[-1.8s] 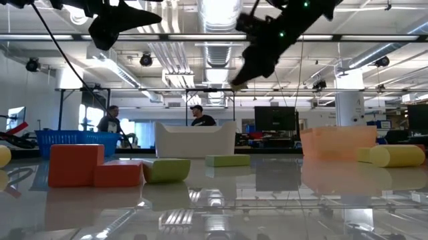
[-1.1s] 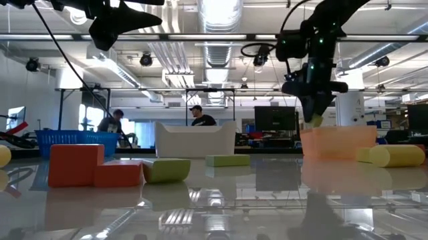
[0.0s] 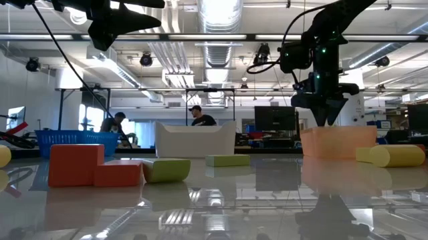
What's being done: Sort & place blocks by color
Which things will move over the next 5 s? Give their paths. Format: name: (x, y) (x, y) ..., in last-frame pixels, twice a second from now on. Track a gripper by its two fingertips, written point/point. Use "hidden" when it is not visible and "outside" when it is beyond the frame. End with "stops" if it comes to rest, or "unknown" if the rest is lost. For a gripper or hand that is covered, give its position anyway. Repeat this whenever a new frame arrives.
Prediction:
yellow cylinder: (1, 156) (1, 156) (1, 156) (1, 156) (1, 156) (16, 142) (86, 70) (143, 8) (139, 10) (135, 3) (134, 1)
robot's left gripper: (159, 22)/(162, 6) (157, 31)/(161, 15) (101, 101)/(111, 85) (3, 88)/(15, 79) outside outside (81, 118)/(88, 113) (156, 1)/outside (151, 6)/outside outside outside
robot's right gripper: (321, 128)/(329, 125) (312, 114)/(319, 112) (270, 79)/(276, 80) (254, 63)/(259, 65) (253, 62)/(257, 63) (253, 62)/(257, 63) (229, 72)/(231, 75) (173, 5)/(173, 10) outside outside outside

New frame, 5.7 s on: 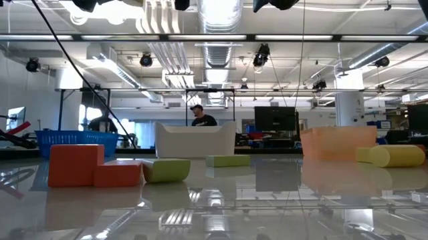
yellow cylinder: (134, 1) (135, 2) (142, 17) (185, 72) (209, 105) (213, 113) hidden hidden hidden hidden hidden
flat green rectangular block: (228, 161) (228, 161) (228, 161) (228, 161) (228, 161) (228, 161) (228, 161) (228, 161) (228, 161) (228, 161) (240, 150)
robot's left gripper: outside outside (140, 6)/outside (123, 37)/(122, 27) (123, 34)/(121, 24) stops
robot's right gripper: outside outside outside (182, 83)/(186, 82) (200, 101)/(204, 101) (199, 105)/(206, 104) (187, 103)/(193, 105) (214, 106)/(213, 109) (241, 125)/(231, 125) (231, 162)/(223, 158) (230, 183)/(226, 180)

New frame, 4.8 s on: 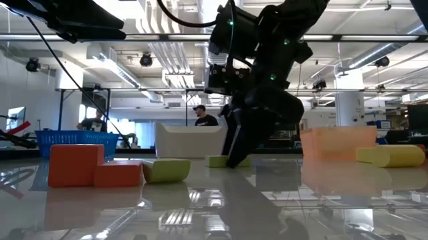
flat green rectangular block: (228, 161) (258, 134) (287, 107) hidden hidden hidden hidden hidden hidden hidden hidden
robot's left gripper: (123, 34)/(121, 23) (123, 34)/(121, 24) (123, 34)/(121, 23) (123, 34)/(121, 24) (123, 34)/(121, 24) (123, 34)/(121, 24) (123, 34)/(122, 23) (124, 28)/(123, 13) (127, 28)/(126, 9) (149, 24)/outside (110, 85)/(95, 58)
robot's right gripper: (230, 178)/(224, 174) (228, 162)/(225, 160) (273, 91)/(276, 88) (314, 119)/(321, 118) (322, 136)/(334, 134) (307, 122)/(321, 121) (278, 96)/(289, 96) (245, 71)/(248, 74) (246, 73)/(247, 77) (246, 56)/(246, 60) (245, 48)/(245, 53)

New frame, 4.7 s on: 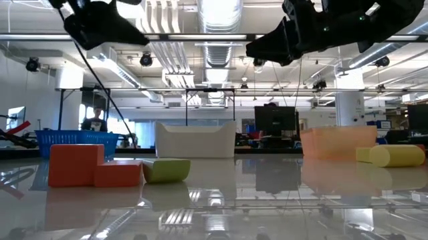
tall red block: (76, 165) (76, 165) (76, 165) (78, 165) (78, 105) (90, 117) (90, 129) hidden hidden hidden hidden
robot's left gripper: (143, 40)/(137, 4) (90, 115)/(68, 96) (96, 145)/(79, 138) (90, 160)/(80, 160) (84, 105)/(81, 104) (83, 114)/(88, 115) (91, 121)/(97, 124) (86, 129)/(99, 136) (105, 111)/(117, 113) (127, 84)/(134, 79) (130, 83)/(137, 77)
robot's right gripper: (245, 48)/(245, 53) (245, 49)/(245, 53) (246, 52)/(246, 57) (246, 52)/(246, 57) (246, 52)/(246, 57) (246, 52)/(246, 57) (246, 52)/(246, 57) (247, 55)/(246, 60) (252, 52)/(252, 65) (358, 107)/(344, 109) (411, 149)/(383, 146)

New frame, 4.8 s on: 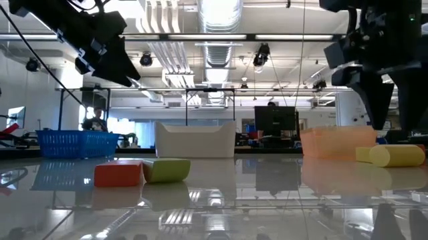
yellow cylinder: (397, 156) (401, 156) (378, 137) (235, 72) (199, 85) (209, 121) hidden hidden hidden hidden hidden
robot's left gripper: (130, 83)/(137, 77) (130, 83)/(137, 78) (130, 84)/(137, 80) (138, 72)/(144, 65) (137, 71)/(143, 64) (137, 72)/(143, 66) (136, 75)/(142, 69) (136, 78)/(141, 71) (134, 86)/(136, 77) (133, 79)/(128, 67) (138, 70)/(133, 55)
robot's right gripper: (409, 131)/(382, 130) (409, 170)/(385, 164) (369, 142)/(357, 142) (216, 60)/(215, 62) (191, 79)/(195, 80) (202, 120)/(206, 118) (200, 112)/(208, 109) (206, 92)/(209, 92) (229, 92)/(228, 92) (226, 68)/(221, 76) (189, 105)/(183, 109)

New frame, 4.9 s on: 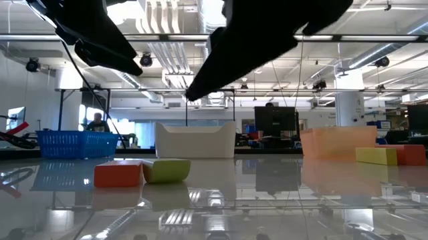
green half-round block: (166, 171) (165, 170) (165, 169) (198, 147) (254, 111) (305, 115) hidden hidden hidden hidden hidden
robot's left gripper: (138, 70)/(133, 55) (138, 71)/(133, 56) (138, 71)/(134, 56) (140, 70)/(136, 56) (140, 69)/(137, 56) (141, 69)/(138, 54) (141, 69)/(137, 55) (139, 69)/(134, 55) (118, 96)/(78, 86) (149, 111)/(93, 122) (147, 139)/(102, 143)
robot's right gripper: (196, 88)/(189, 95) (170, 168)/(166, 164) (158, 175)/(155, 174) (186, 154)/(182, 154) (256, 111)/(252, 108) (301, 114)/(303, 112) (325, 135)/(332, 132) (317, 134)/(326, 131) (303, 107)/(313, 108) (296, 87)/(305, 89) (295, 87)/(304, 90)

